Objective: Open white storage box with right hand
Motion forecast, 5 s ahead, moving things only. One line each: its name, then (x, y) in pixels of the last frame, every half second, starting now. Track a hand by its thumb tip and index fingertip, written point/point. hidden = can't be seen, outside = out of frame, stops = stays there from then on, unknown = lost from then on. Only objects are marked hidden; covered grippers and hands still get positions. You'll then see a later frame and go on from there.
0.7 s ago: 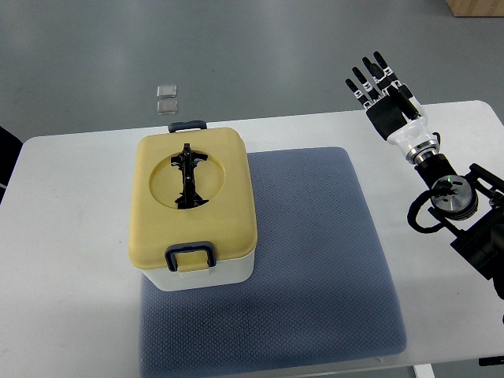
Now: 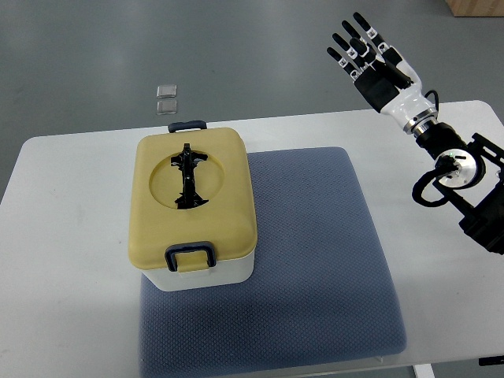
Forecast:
yellow lid with black handle: (193, 197) (193, 197) (193, 197) (193, 197) (193, 197) (196, 176) (251, 141) (352, 146) (348, 206) (324, 227) (324, 227)
white and black robot hand: (354, 43)/(356, 14) (305, 80)/(280, 42) (255, 118)/(203, 70) (218, 151)/(151, 99) (198, 167)/(144, 133) (195, 141)/(162, 134) (261, 103)/(234, 99) (359, 113)/(334, 107) (344, 184)/(321, 169) (342, 206)/(300, 162) (388, 158)/(343, 106)

